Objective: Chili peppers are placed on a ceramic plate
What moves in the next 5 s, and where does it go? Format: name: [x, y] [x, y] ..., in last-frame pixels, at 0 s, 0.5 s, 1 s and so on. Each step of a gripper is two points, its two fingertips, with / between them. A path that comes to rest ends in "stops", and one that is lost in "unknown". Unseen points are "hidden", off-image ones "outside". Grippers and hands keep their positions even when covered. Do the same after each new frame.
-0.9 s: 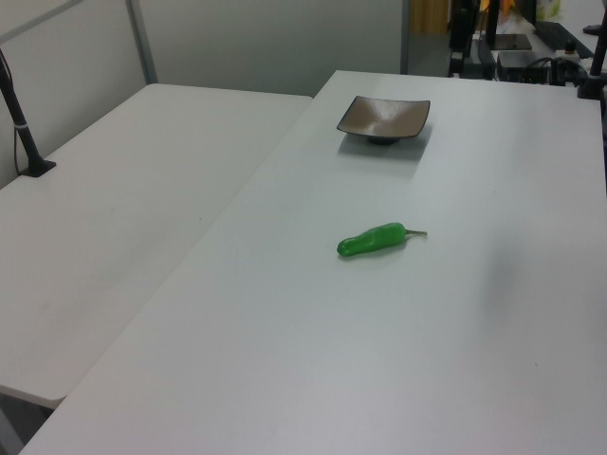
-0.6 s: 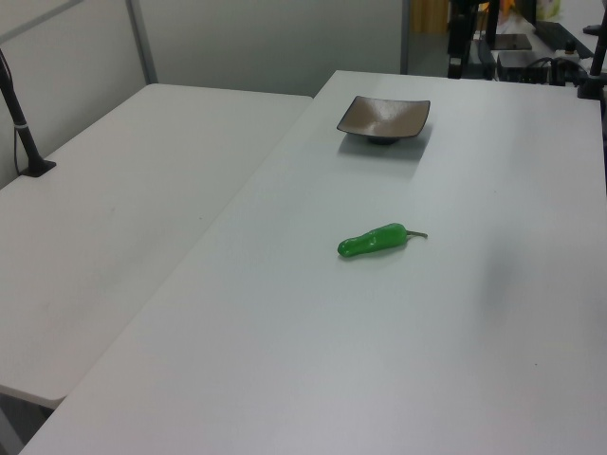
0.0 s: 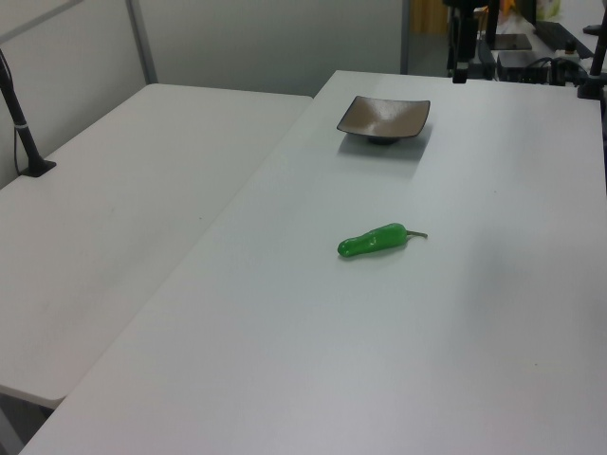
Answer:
green chili pepper: [377, 240] [377, 240] [377, 240] [377, 240] [377, 240] [377, 240] [377, 240] [377, 240] [377, 240] [378, 212] [393, 152]
gripper: [452, 71]/[459, 84] [433, 87]/[446, 100] [405, 116]/[416, 132] [393, 144]/[402, 160] [380, 177]/[390, 196] [372, 207]/[382, 227] [370, 229]/[381, 251] [372, 235]/[380, 252] [375, 242]/[380, 251] [373, 227]/[378, 236] [391, 158]/[395, 165]

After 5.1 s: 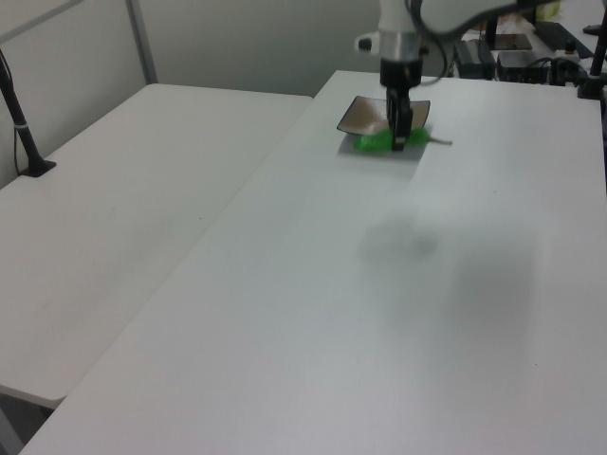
green chili pepper: [396, 140] [402, 102] [401, 87] [401, 89] [390, 99] [382, 107] [380, 112] [381, 117] stops
gripper: [394, 147]/[397, 154] [403, 108]/[403, 114] [401, 92]/[399, 99] [401, 93]/[399, 101] [389, 101]/[386, 109] [382, 110]/[378, 118] [379, 114]/[375, 122] [380, 111]/[375, 124] [381, 97]/[372, 117] [396, 67]/[386, 83] [452, 42]/[441, 53]

